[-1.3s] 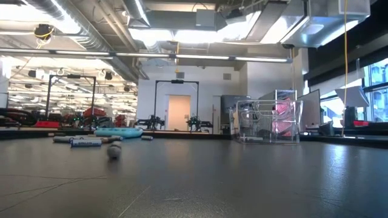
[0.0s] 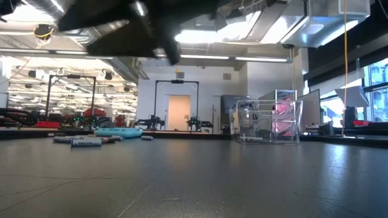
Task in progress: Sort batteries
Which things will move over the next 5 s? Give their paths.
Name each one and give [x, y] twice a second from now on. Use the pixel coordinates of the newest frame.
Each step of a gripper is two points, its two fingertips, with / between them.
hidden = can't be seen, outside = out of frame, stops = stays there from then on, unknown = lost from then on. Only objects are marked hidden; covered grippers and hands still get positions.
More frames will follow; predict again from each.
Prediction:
black and copper battery: hidden hidden hidden hidden hidden hidden hidden hidden hidden [18, 151] [58, 153]
right gripper: [58, 28]/[85, 50] [62, 32]/[92, 66] [65, 36]/[99, 81] [112, 46]/[140, 87] [262, 64]/[266, 65] [288, 56]/[291, 60] [284, 51]/[289, 56] [284, 52]/[289, 57] [284, 53]/[289, 57] [283, 50]/[288, 55] [276, 41]/[280, 46]

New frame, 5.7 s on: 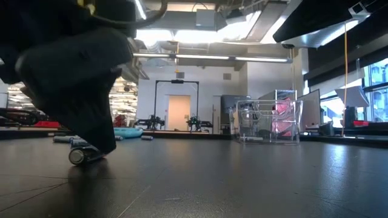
black and copper battery: [87, 154] [56, 151] [52, 151] [68, 148] [72, 148] [71, 148] [69, 148] [70, 148] [76, 147] [84, 147] [76, 146]
left gripper: [103, 151]/[112, 151] [35, 156]/[45, 162] [28, 158]/[36, 165] [41, 138]/[51, 141] [60, 110]/[68, 110] [72, 113]/[100, 107] [59, 133]/[91, 135] [54, 148]/[85, 153] [66, 150]/[87, 156] [73, 150]/[84, 155] [65, 150]/[70, 154]

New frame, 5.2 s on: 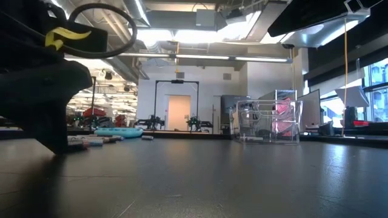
black and copper battery: [69, 146] [54, 144] [34, 147] [17, 152] [2, 158] [2, 170] [17, 171] [38, 163] hidden hidden hidden
left gripper: [57, 150]/[62, 154] [74, 147]/[79, 150] [64, 142]/[72, 145] [43, 139]/[53, 143] [15, 139]/[24, 143] outside outside [51, 170]/[33, 180] outside outside outside
right gripper: [267, 31]/[272, 37] [267, 31]/[272, 37] [267, 31]/[272, 37] [267, 31]/[272, 37] [267, 31]/[272, 37] [267, 32]/[272, 37] [267, 34]/[272, 40] [266, 39]/[271, 45] [259, 44]/[264, 50] [242, 46]/[248, 53] [226, 49]/[232, 55]

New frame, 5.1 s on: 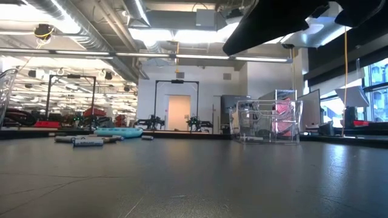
silver Kirkland battery: [88, 143] [88, 143] [88, 143] [88, 143] [88, 143] [102, 142] [124, 139] [213, 51] [259, 114] [255, 134] [256, 139]
right gripper: [222, 49]/[229, 56] outside outside [98, 33]/[109, 41] [75, 110]/[84, 110] [94, 140]/[101, 138] [119, 140]/[124, 139] [209, 53]/[214, 53] [258, 114]/[261, 114] [253, 134]/[256, 133] [251, 130]/[254, 128]

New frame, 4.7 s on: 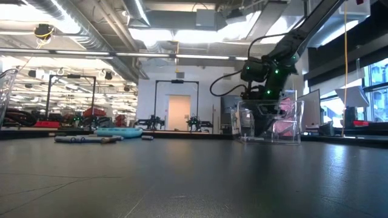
black and copper battery: [109, 140] [109, 140] [109, 140] [109, 140] [109, 140] [110, 140] [127, 56] hidden hidden hidden hidden
left gripper: outside outside [88, 24]/[99, 27] [96, 63]/[106, 66] [105, 103]/[113, 105] [113, 142]/[119, 144] [125, 57]/[134, 59] outside outside outside outside
right gripper: [255, 136]/[258, 134] [249, 126]/[252, 124] [218, 65]/[223, 68] [231, 55]/[234, 54] [243, 45]/[246, 40] [256, 35]/[257, 25] [257, 36]/[258, 27] [257, 36]/[258, 28] [256, 36]/[258, 27] [256, 36]/[257, 28] [253, 39]/[253, 31]

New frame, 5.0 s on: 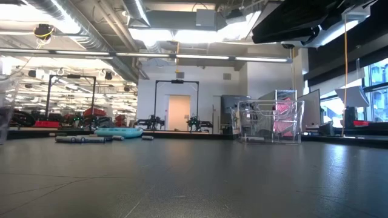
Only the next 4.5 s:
silver and dark battery: [147, 137] [147, 137] [147, 137] [147, 137] [147, 137] [146, 137] [187, 120] [229, 103] [263, 98] [266, 135]
right gripper: [253, 39]/[253, 31] [198, 67]/[205, 63] [144, 94]/[156, 96] [137, 111]/[147, 113] [141, 126]/[148, 126] [146, 141]/[149, 139] [187, 123]/[190, 121] [228, 104]/[232, 103] [262, 98]/[265, 98] [264, 135]/[268, 133]

